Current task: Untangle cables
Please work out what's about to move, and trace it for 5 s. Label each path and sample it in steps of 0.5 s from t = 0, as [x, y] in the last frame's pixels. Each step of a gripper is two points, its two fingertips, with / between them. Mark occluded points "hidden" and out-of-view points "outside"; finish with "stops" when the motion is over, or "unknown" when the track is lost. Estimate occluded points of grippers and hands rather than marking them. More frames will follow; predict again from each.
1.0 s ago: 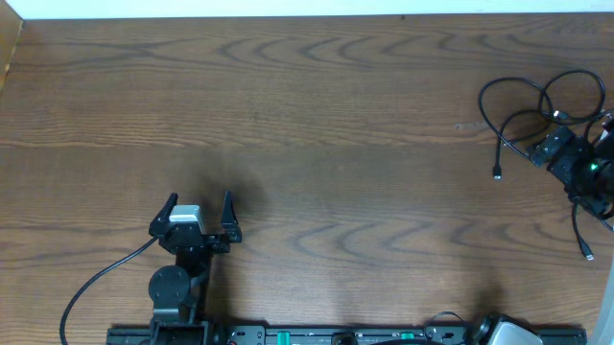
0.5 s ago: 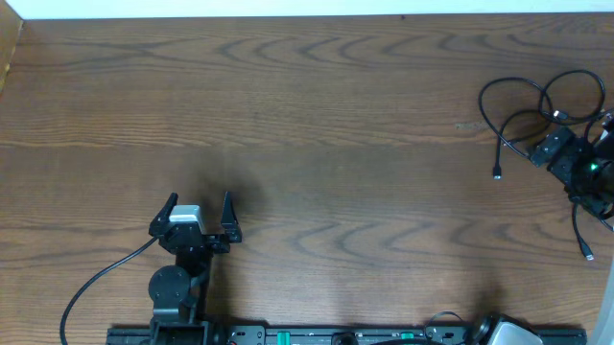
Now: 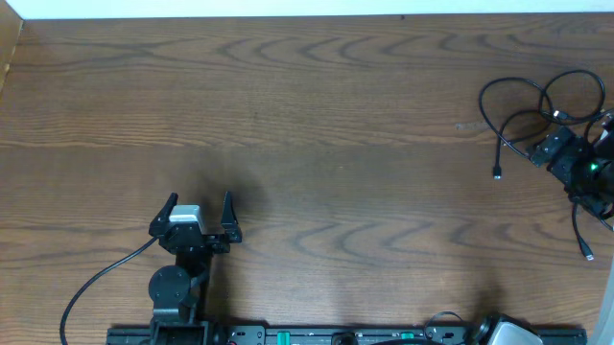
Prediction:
robot's right gripper: [532, 146]/[570, 181] [533, 145]/[572, 180] [504, 127]/[551, 148] [465, 144]/[511, 150] [463, 169]/[509, 172] [463, 187]/[509, 194] [463, 192]/[518, 191] stops

